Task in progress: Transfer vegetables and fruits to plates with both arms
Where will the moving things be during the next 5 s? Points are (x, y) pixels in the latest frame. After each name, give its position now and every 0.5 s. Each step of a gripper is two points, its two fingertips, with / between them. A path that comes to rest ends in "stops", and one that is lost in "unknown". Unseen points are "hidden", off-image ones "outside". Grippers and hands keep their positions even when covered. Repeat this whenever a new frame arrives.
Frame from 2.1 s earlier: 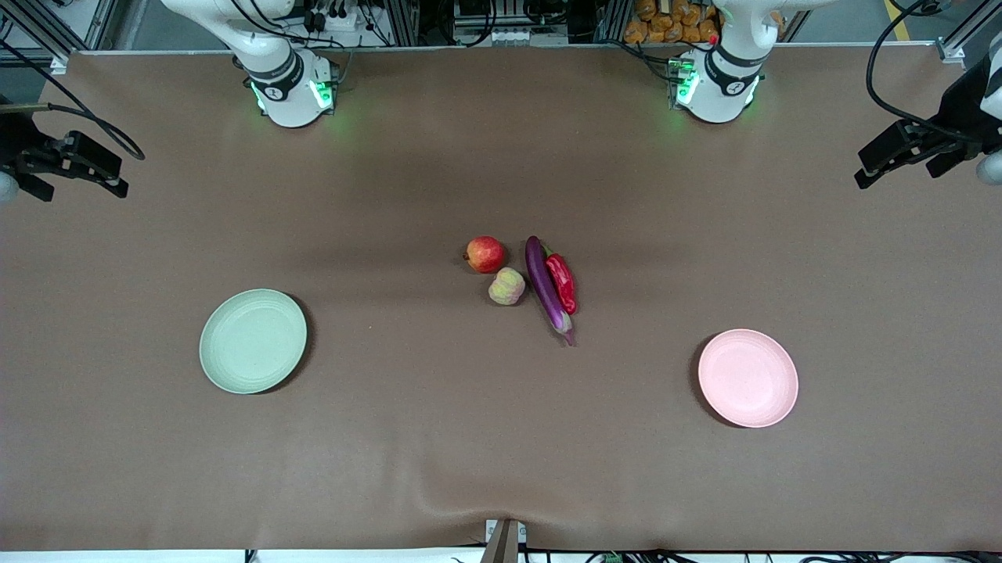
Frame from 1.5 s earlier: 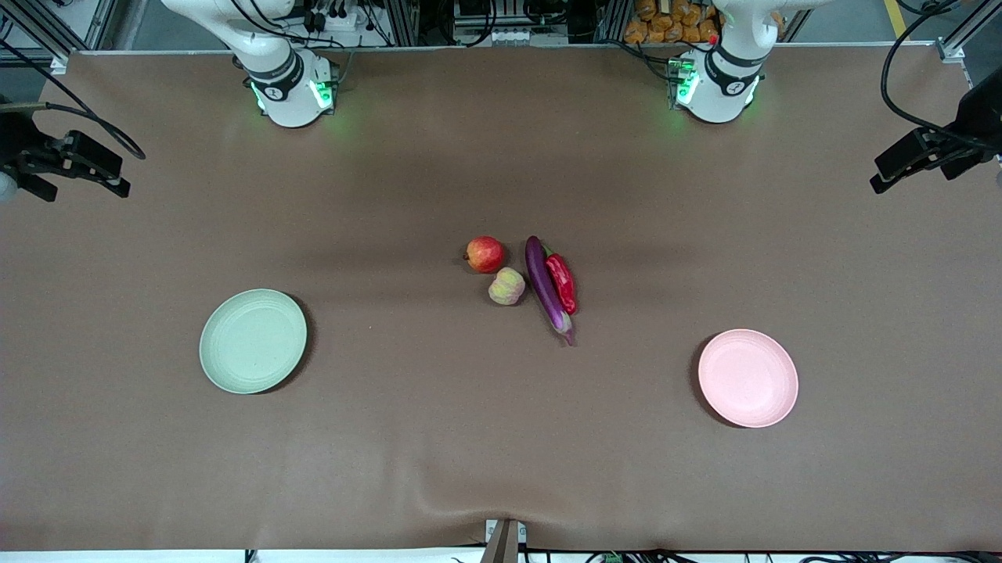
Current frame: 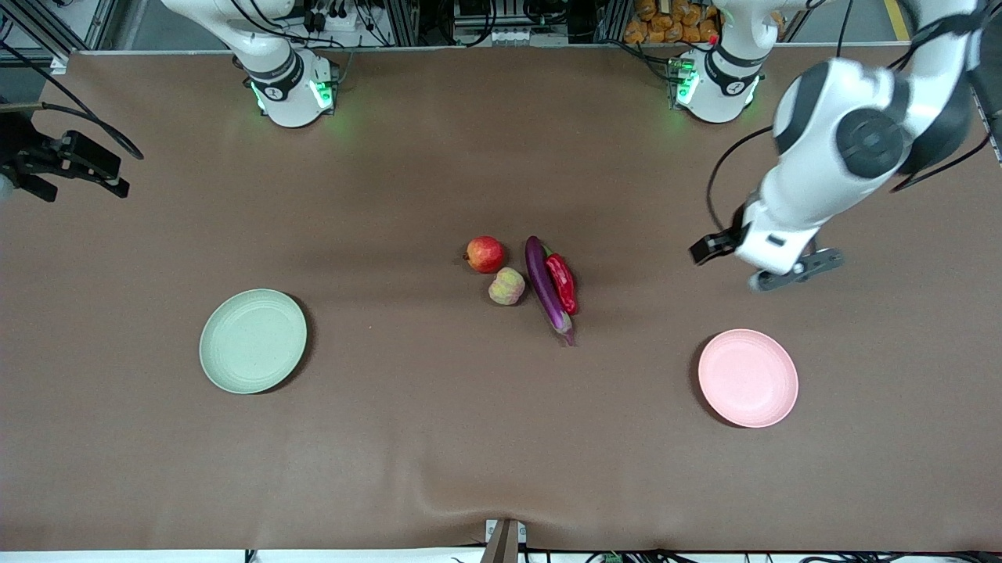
red chili pepper: (561, 280) (561, 280) (561, 280) (561, 280) (577, 279) (666, 284) (767, 298) (801, 330) (789, 351) (778, 357) (760, 368)
robot's left gripper: (697, 261)/(743, 245) (595, 281)/(633, 263) (562, 291)/(597, 274) (557, 290)/(588, 275) (570, 291)/(583, 285) (669, 284)/(684, 278) (778, 314)/(794, 308) (798, 345)/(812, 339) (784, 364)/(798, 361) (777, 368)/(791, 365) (769, 376)/(807, 368)
robot's right gripper: (59, 196)/(125, 192) (59, 196)/(125, 192) (59, 196)/(125, 192) (59, 196)/(125, 192) (59, 196)/(125, 192) (59, 196)/(125, 192) (73, 230)/(136, 226) (125, 277)/(180, 273) (234, 315)/(282, 317) (351, 315)/(390, 335) (443, 312)/(478, 335)

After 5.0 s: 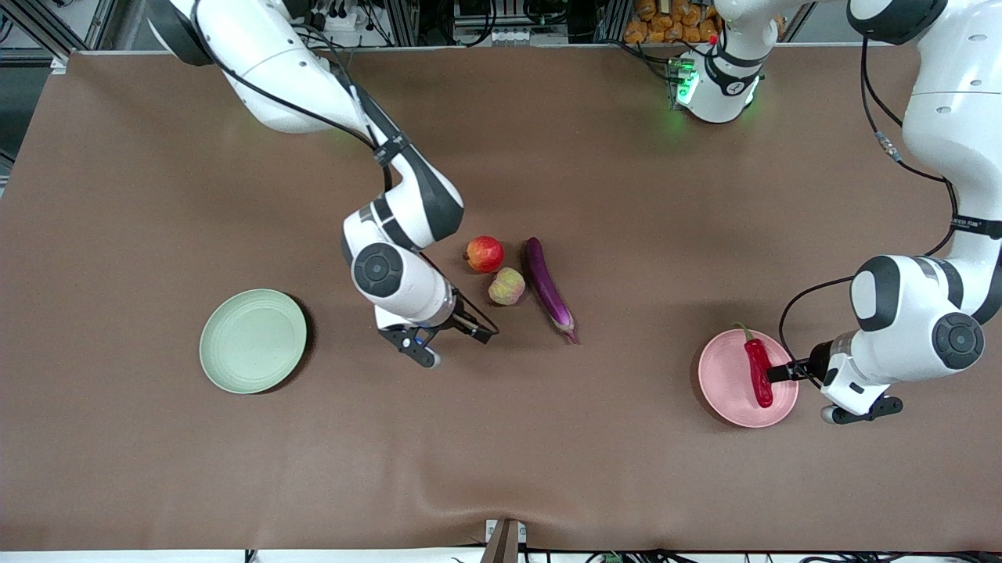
purple eggplant: (549, 288) (549, 288) (549, 288) (549, 288) (549, 288) (553, 296) (557, 308) (672, 344) (738, 359) stops
pale yellow-green peach: (506, 286) (506, 286) (506, 286) (457, 312) (344, 333) (281, 329) (245, 320) (257, 316) stops
robot's left gripper: (769, 377)/(808, 368) (728, 352)/(767, 337) (643, 335)/(676, 310) (585, 334)/(614, 307) (546, 326)/(574, 298) (530, 318)/(547, 301) (556, 332)/(567, 320) (673, 368)/(686, 359) (737, 383)/(751, 376) (742, 387)/(756, 381) (732, 390)/(748, 383)
robot's right gripper: (446, 311)/(480, 334) (481, 286)/(515, 308) (489, 284)/(514, 297) (458, 315)/(482, 331) (335, 347)/(363, 361) (236, 338)/(265, 346) (230, 324)/(257, 329) (233, 318)/(270, 326) (292, 322)/(329, 337) (403, 278)/(438, 304) (465, 247)/(491, 280)

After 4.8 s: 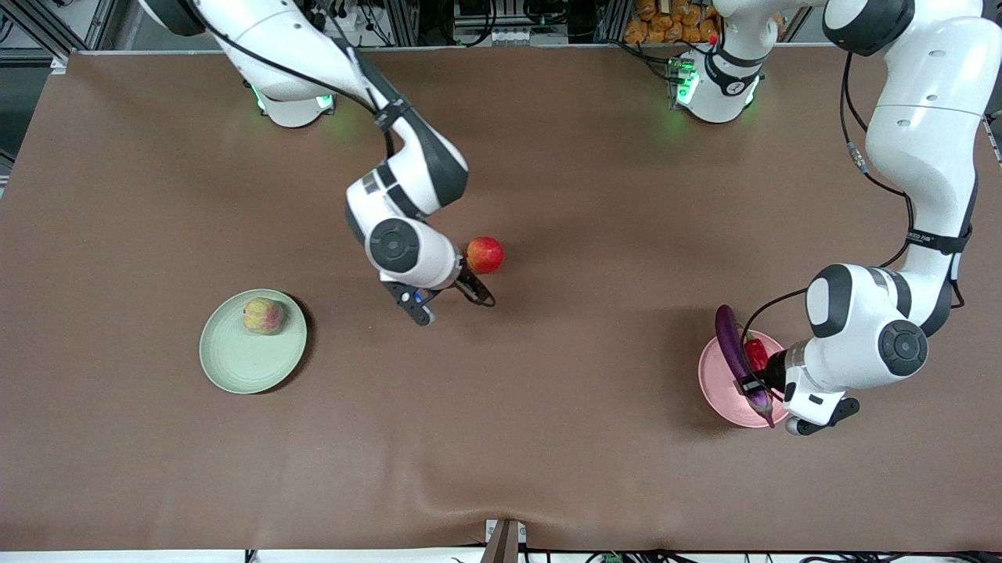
red pomegranate: (485, 255) (485, 255) (477, 266) (468, 278) (382, 315) (290, 340) (270, 353) stops
robot's left gripper: (737, 386)/(750, 381) (729, 400)/(758, 384) (781, 360)/(824, 341) (842, 285)/(896, 264) (855, 247)/(917, 230) (871, 236)/(934, 221) (868, 224)/(931, 211) (870, 224)/(933, 209) (873, 222)/(936, 208) (880, 217)/(943, 202) (884, 214)/(946, 199)
robot's right gripper: (447, 259)/(476, 290) (472, 233)/(495, 266) (479, 234)/(501, 266) (471, 253)/(490, 279) (371, 303)/(398, 325) (260, 328)/(293, 342) (254, 338)/(286, 349) (232, 352)/(273, 363) (174, 342)/(222, 354) (104, 285)/(162, 294) (87, 214)/(148, 222)

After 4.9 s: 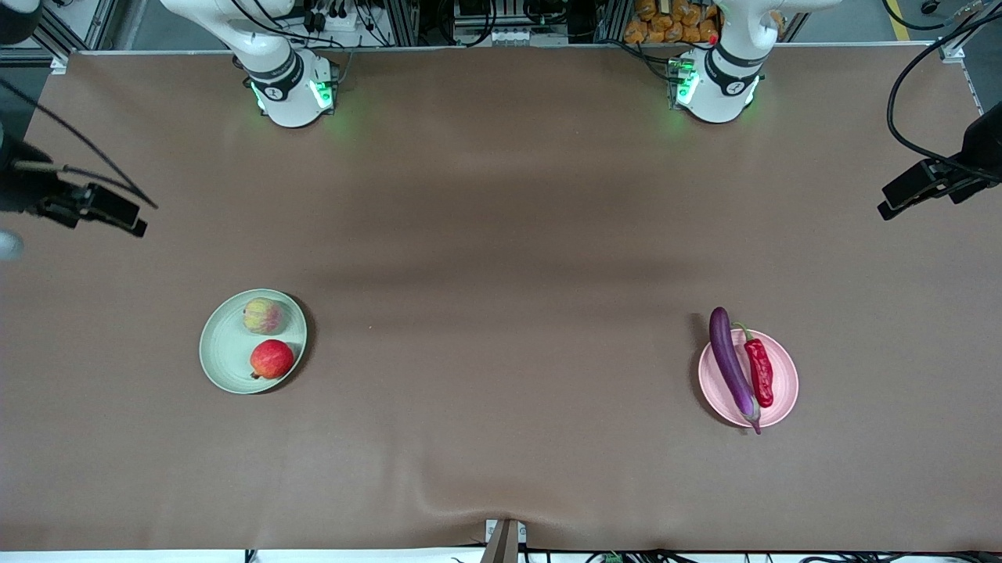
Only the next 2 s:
robot's left gripper: (884, 215)/(946, 199) (882, 213)/(945, 198) (870, 198)/(936, 190) (863, 183)/(931, 177) (852, 180)/(921, 175)
robot's right gripper: (80, 223)/(142, 231) (107, 205)/(165, 212) (96, 214)/(156, 220) (94, 221)/(157, 219) (80, 213)/(145, 210)

